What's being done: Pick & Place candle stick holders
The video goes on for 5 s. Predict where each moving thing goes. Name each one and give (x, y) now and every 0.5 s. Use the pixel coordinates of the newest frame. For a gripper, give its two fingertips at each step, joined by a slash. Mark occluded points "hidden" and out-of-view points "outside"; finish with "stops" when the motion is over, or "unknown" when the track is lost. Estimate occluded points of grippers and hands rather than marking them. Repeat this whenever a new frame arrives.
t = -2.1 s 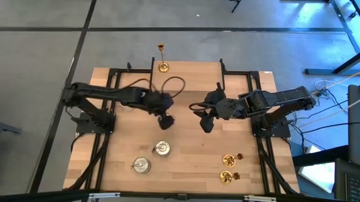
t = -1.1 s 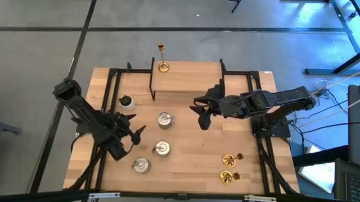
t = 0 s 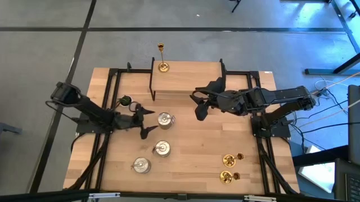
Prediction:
glass jar with metal lid: (165, 121) (167, 118) (169, 120) (169, 120) (170, 118) (170, 114) (172, 102) (174, 90) (173, 81) (169, 78) (168, 77)
robot's left gripper: (156, 113)/(159, 126) (167, 114)/(170, 127) (173, 114)/(176, 127) (168, 115)/(173, 127) (169, 114)/(174, 126) (170, 112)/(175, 123) (177, 116)/(180, 127) (179, 100)/(183, 113) (170, 74)/(180, 82) (165, 74)/(176, 80) (164, 74)/(175, 79)
robot's right gripper: (190, 96)/(196, 89) (191, 95)/(197, 88) (191, 94)/(197, 88) (192, 95)/(198, 88) (192, 95)/(198, 88) (192, 96)/(198, 89) (192, 97)/(199, 90) (193, 97)/(199, 90) (196, 91)/(203, 85) stops

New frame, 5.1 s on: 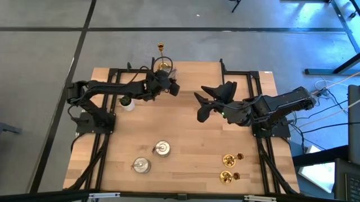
robot's left gripper: (165, 75)/(176, 80) (166, 77)/(176, 83) (166, 77)/(177, 84) (164, 73)/(175, 81) (164, 73)/(175, 82) (164, 74)/(175, 82) (162, 70)/(174, 79) (162, 68)/(173, 78) (178, 82)/(180, 94) (175, 77)/(165, 89) (177, 69)/(181, 78)

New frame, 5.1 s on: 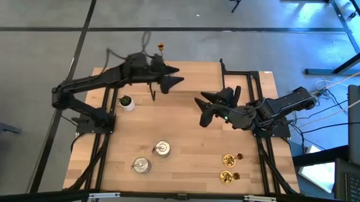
robot's left gripper: (180, 71)/(184, 79) (193, 72)/(194, 72) (186, 73)/(186, 73) (180, 74)/(180, 74) (177, 73)/(177, 74) (172, 74)/(172, 74) (178, 70)/(178, 70) (179, 85)/(179, 85) (171, 116)/(171, 116) (176, 129)/(176, 129) (179, 128)/(179, 128)
robot's right gripper: (195, 99)/(201, 93) (197, 101)/(202, 94) (201, 101)/(206, 93) (201, 101)/(206, 93) (201, 101)/(206, 93) (201, 101)/(206, 93) (201, 101)/(206, 93) (205, 97)/(210, 90) (215, 102)/(220, 99) (232, 121)/(236, 119) (240, 132)/(246, 133)

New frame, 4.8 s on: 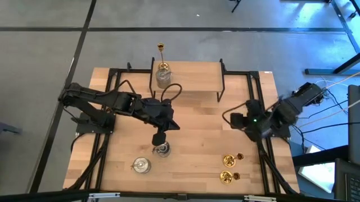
gold candlestick holder: (233, 159) (233, 159) (233, 159) (233, 159) (233, 159) (233, 159) (233, 159) (233, 159) (233, 159) (232, 159) (215, 149)
robot's left gripper: (179, 129)/(179, 129) (179, 129)/(179, 129) (177, 134)/(177, 135) (175, 134)/(175, 134) (173, 135)/(173, 135) (173, 135)/(173, 135) (173, 135)/(173, 135) (173, 135)/(173, 135) (172, 135)/(172, 135) (172, 134)/(172, 134) (171, 124)/(171, 124)
robot's right gripper: (234, 123)/(240, 123) (245, 134)/(251, 135) (240, 146)/(248, 146) (232, 150)/(241, 151) (230, 157)/(239, 157) (229, 162)/(238, 162) (231, 165)/(239, 165) (233, 165)/(237, 165) (232, 165)/(236, 164) (233, 165)/(233, 165) (214, 153)/(214, 153)

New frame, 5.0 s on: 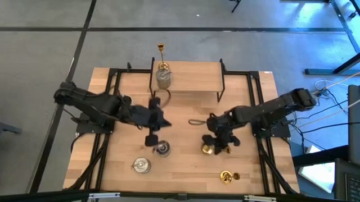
gold candlestick holder: (215, 149) (191, 113) (192, 72) (200, 90) (197, 111) (193, 126) (190, 123) (191, 124) (188, 124) stops
robot's left gripper: (171, 124)/(171, 124) (151, 95)/(151, 95) (148, 97)/(148, 97) (147, 97)/(147, 97) (146, 100)/(146, 100) (152, 108)/(152, 108) (171, 119)/(171, 123) (182, 118)/(180, 127) (184, 119)/(183, 127) (183, 122)/(182, 126) (180, 125)/(180, 125)
robot's right gripper: (214, 153)/(214, 153) (188, 117)/(189, 117) (188, 77)/(188, 76) (202, 99)/(202, 98) (199, 114)/(199, 113) (193, 130)/(193, 130) (192, 126)/(193, 125) (192, 126)/(192, 126) stops

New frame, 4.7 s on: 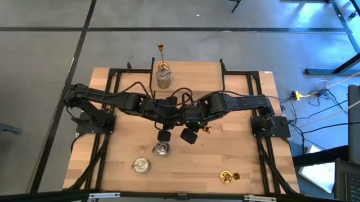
gold candlestick holder: (187, 124) (187, 123) (184, 124) (181, 124) (177, 124) (173, 124) (171, 104) (169, 85) (176, 75) (188, 71) (199, 68)
robot's left gripper: (182, 124)/(181, 125) (177, 122)/(177, 124) (178, 118)/(177, 123) (179, 118)/(178, 125) (177, 122)/(177, 123) (170, 125)/(170, 125) (177, 97)/(177, 98) (174, 85)/(173, 85) (175, 79)/(175, 79) (182, 73)/(182, 73) (206, 74)/(206, 74)
robot's right gripper: (189, 127)/(189, 126) (190, 127)/(190, 126) (186, 127)/(186, 127) (182, 124)/(183, 124) (182, 124)/(182, 124) (177, 108)/(180, 103) (191, 98)/(195, 90) (184, 115)/(190, 105) (188, 120)/(192, 110) (213, 99)/(213, 90) (215, 76)/(213, 70)

